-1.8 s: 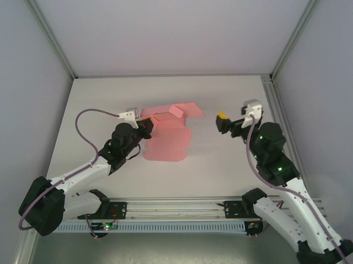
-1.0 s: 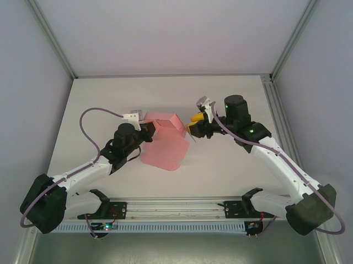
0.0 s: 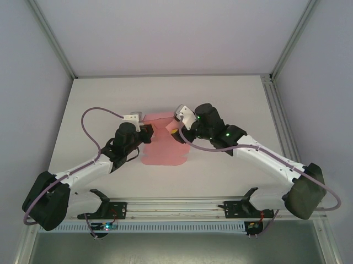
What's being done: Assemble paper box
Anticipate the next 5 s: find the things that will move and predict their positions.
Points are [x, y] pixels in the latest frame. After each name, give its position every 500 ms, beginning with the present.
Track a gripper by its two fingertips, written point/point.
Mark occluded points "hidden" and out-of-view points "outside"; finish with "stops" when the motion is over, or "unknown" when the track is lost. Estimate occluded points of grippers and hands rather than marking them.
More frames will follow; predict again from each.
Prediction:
pink paper box: [164, 139] [167, 136] [171, 127] [174, 121] [171, 127] [166, 138] [160, 148] [163, 153] [166, 155] [167, 157] [168, 159]
robot's left gripper: [151, 125]/[152, 125] [151, 126]/[151, 126] [153, 122]/[154, 122] [152, 117]/[153, 117] [153, 122]/[154, 122] [155, 118]/[155, 118] [162, 123]/[162, 123] [172, 131]/[172, 132] [174, 139]/[173, 147] [179, 121]/[179, 141] [143, 121]/[165, 129]
robot's right gripper: [173, 129]/[181, 117] [174, 119]/[180, 113] [182, 103]/[182, 103] [183, 95]/[184, 95] [181, 103]/[189, 98] [187, 114]/[207, 99] [222, 106]/[244, 104] [220, 113]/[240, 111] [223, 114]/[243, 113] [220, 117]/[240, 115] [216, 118]/[235, 116]

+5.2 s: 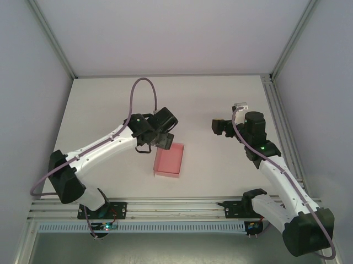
pink paper box: [168, 160] [170, 148] [171, 140] [173, 137] [175, 134] [175, 130] [174, 125] [173, 121] [173, 121] [173, 128] [171, 133]
robot's left gripper: [149, 134]/[167, 140] [167, 135]/[168, 135] [178, 124]/[178, 128] [150, 114]/[157, 133] [155, 122]/[157, 125] [156, 111]/[156, 111] [157, 111]/[157, 111] [157, 116]/[158, 116] [159, 118]/[159, 118] [157, 124]/[159, 124] [149, 132]/[167, 131]
robot's right gripper: [215, 118]/[234, 116] [214, 121]/[232, 117] [203, 134]/[217, 123] [194, 134]/[204, 121] [193, 126]/[194, 125] [190, 118]/[190, 118] [186, 109]/[186, 109] [184, 112]/[184, 112] [185, 116]/[185, 116] [185, 124]/[185, 124] [186, 128]/[186, 128]

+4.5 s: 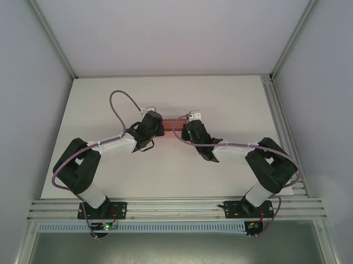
pink paper box: [173, 128] [171, 133] [169, 137] [168, 141] [167, 143] [167, 144] [167, 145] [167, 147] [170, 150] stops
robot's left gripper: [157, 124]/[160, 124] [149, 132]/[167, 131] [137, 131]/[153, 121] [143, 136]/[156, 127] [148, 142]/[156, 136] [149, 140]/[155, 137] [148, 141]/[156, 137] [150, 141]/[154, 139] [154, 143]/[156, 141] [152, 145]/[153, 144] [152, 145]/[153, 144]
robot's right gripper: [186, 124]/[186, 124] [186, 129]/[186, 129] [186, 135]/[186, 135] [183, 140]/[183, 139] [181, 151]/[190, 144] [182, 149]/[198, 138] [174, 140]/[189, 135] [173, 143]/[182, 143] [182, 138]/[195, 140] [182, 141]/[193, 144] [173, 144]/[181, 148]

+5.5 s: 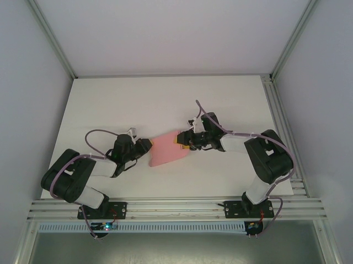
pink paper box: [168, 148] [177, 136] [184, 129] [184, 130] [186, 130] [182, 136] [178, 142] [175, 146] stops
robot's left gripper: [151, 142]/[152, 141] [161, 110]/[176, 126] [171, 128]/[173, 150] [175, 128]/[176, 140] [176, 128]/[177, 136] [168, 137]/[168, 145] [168, 144]/[168, 151] [169, 145]/[169, 151] [168, 144]/[169, 150] [168, 143]/[169, 149] [168, 141]/[171, 148]
robot's right gripper: [174, 141]/[177, 144] [190, 128]/[193, 133] [194, 124]/[196, 130] [194, 125]/[196, 132] [196, 121]/[202, 137] [215, 115]/[230, 112] [191, 134]/[200, 126] [190, 139]/[196, 133] [190, 135]/[190, 135] stops

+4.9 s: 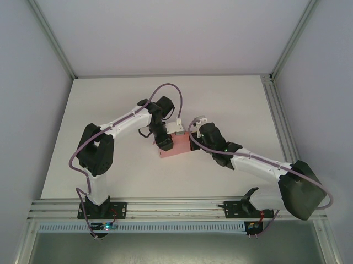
robot's left gripper: [168, 142]/[170, 148] [170, 133]/[176, 144] [157, 122]/[168, 134] [153, 133]/[157, 134] [156, 132]/[156, 132] [158, 130]/[158, 130] [157, 130]/[157, 130] [156, 137]/[156, 137] [157, 140]/[157, 140] [159, 139]/[159, 140] [159, 140]/[161, 140]
robot's right gripper: [190, 133]/[190, 133] [190, 134]/[190, 134] [189, 133]/[189, 133] [188, 133]/[189, 133] [188, 133]/[188, 133] [188, 133]/[189, 133] [188, 133]/[188, 133] [188, 135]/[188, 135] [180, 142]/[190, 138] [183, 129]/[199, 130] [184, 134]/[193, 136]

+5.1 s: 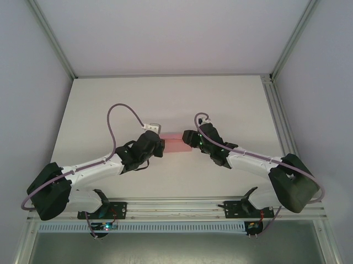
pink paper box: [175, 142] [175, 143] [175, 143] [175, 141] [177, 136] [177, 134] [177, 133] [178, 133] [178, 133] [180, 128] [186, 122]
robot's left gripper: [159, 141]/[163, 141] [149, 140]/[168, 140] [152, 145]/[164, 139] [160, 140]/[162, 139] [162, 139]/[164, 138] [164, 135]/[166, 134] [156, 133]/[166, 129] [133, 113]/[153, 110] [104, 138]/[125, 133] [100, 141]/[121, 134] [98, 144]/[118, 136]
robot's right gripper: [184, 134]/[191, 135] [185, 133]/[190, 134] [186, 132]/[190, 134] [188, 130]/[192, 130] [191, 129]/[193, 128] [191, 125]/[193, 124] [185, 122]/[195, 122] [179, 116]/[192, 101] [180, 137]/[176, 118] [180, 131]/[178, 124] [187, 118]/[188, 112]

